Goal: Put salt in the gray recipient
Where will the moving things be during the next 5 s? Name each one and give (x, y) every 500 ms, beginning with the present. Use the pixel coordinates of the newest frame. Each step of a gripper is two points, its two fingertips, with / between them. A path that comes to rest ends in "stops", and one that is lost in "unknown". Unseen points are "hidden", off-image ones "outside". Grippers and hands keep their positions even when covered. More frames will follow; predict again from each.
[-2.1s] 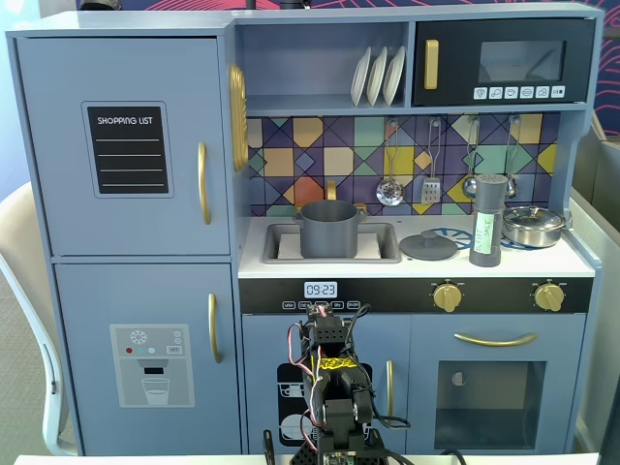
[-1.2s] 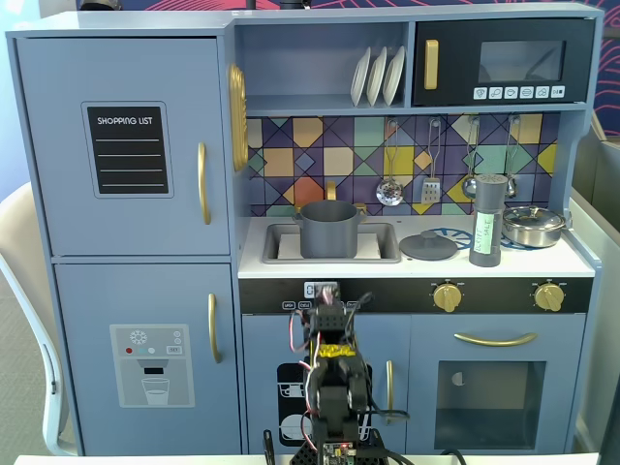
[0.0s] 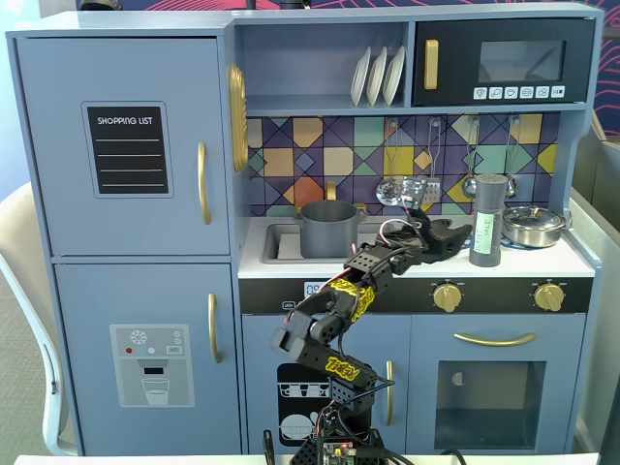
gray salt shaker with label: (487, 221) (487, 221) (487, 221) (487, 221) (487, 221) (490, 217) (469, 193) (390, 163) (349, 159) (308, 155) (302, 166)
black robot gripper: (471, 227)/(447, 220) (493, 224)/(460, 221) (506, 219)/(471, 213) (511, 215)/(475, 210) (515, 213)/(480, 208) (511, 211)/(482, 208) (488, 189)/(460, 180) (401, 173)/(382, 147) (353, 171)/(349, 144) (306, 169)/(316, 140) (295, 179)/(314, 151)

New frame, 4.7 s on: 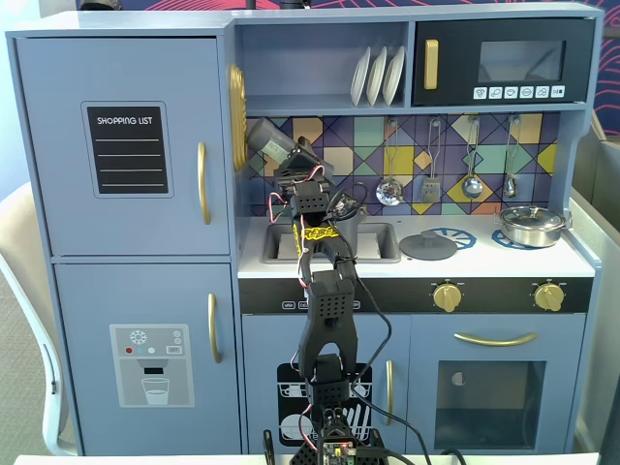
gray salt shaker with label: (292, 153) (309, 174) (301, 153) (316, 172) (300, 153) (311, 171) (307, 165) (305, 164) (301, 164) (320, 152) (386, 155)
black robot gripper: (287, 168)/(303, 139) (301, 186)/(322, 160) (293, 166)/(316, 139) (305, 183)/(330, 159) (290, 166)/(314, 141) (301, 182)/(326, 159) (297, 177)/(322, 153) (295, 176)/(320, 152) (294, 177)/(315, 151) (319, 166)/(328, 135) (396, 168)/(379, 140)

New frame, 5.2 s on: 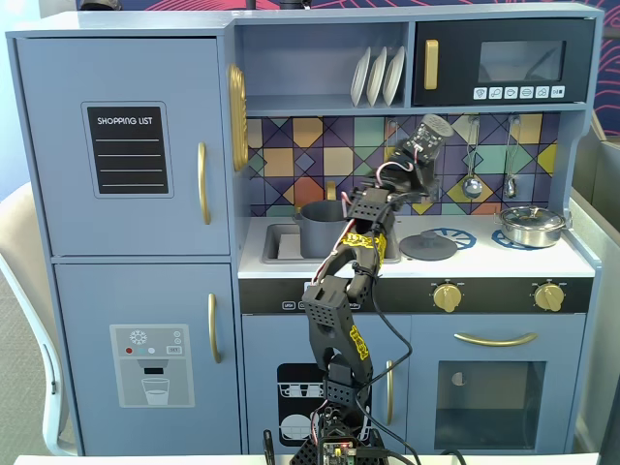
gray salt shaker with label: (418, 158) (473, 183) (491, 209) (486, 210) (486, 220) stops
black robot gripper: (433, 170)/(404, 144) (494, 179)/(461, 175) (512, 203)/(480, 200) (509, 205)/(476, 201) (510, 211)/(474, 207) (514, 226)/(479, 216) (480, 239)/(452, 226) (374, 265)/(358, 260) (335, 309)/(327, 308) (328, 325)/(322, 325) (326, 327)/(321, 327)

